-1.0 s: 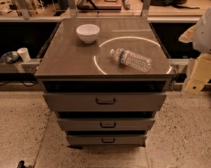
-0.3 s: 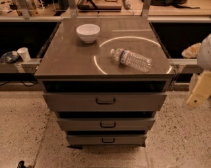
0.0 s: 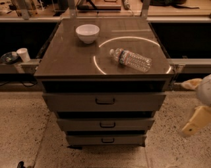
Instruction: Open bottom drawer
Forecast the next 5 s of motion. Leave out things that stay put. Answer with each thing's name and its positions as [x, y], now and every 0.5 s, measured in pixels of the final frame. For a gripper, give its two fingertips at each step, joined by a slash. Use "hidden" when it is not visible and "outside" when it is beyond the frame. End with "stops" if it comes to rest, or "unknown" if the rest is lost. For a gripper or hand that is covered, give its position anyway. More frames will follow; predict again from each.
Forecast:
white gripper with tan fingers: [181, 85]/[182, 135] [178, 92]/[179, 144] [169, 94]/[168, 144] [151, 105]/[151, 152] [140, 115]/[139, 159] [139, 119]/[139, 161] [139, 124]/[140, 164] [139, 129]/[142, 167] [140, 127]/[143, 164] [138, 129]/[144, 164] [136, 132]/[143, 164]

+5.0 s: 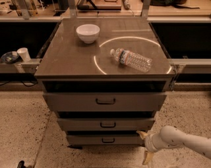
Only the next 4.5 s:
gray drawer with black handle: [107, 139] [107, 139] [107, 139] [107, 139] [107, 139] [107, 139] [107, 144] [107, 149] [107, 153] [107, 154]
white gripper with tan fingers: [136, 132]/[143, 164] [135, 136]/[142, 167] [134, 135]/[141, 165] [135, 133]/[140, 161] [135, 130]/[139, 157] [133, 133]/[136, 151] [134, 142]/[136, 156] [137, 153]/[138, 164] [141, 161]/[143, 167] [145, 155]/[147, 167]

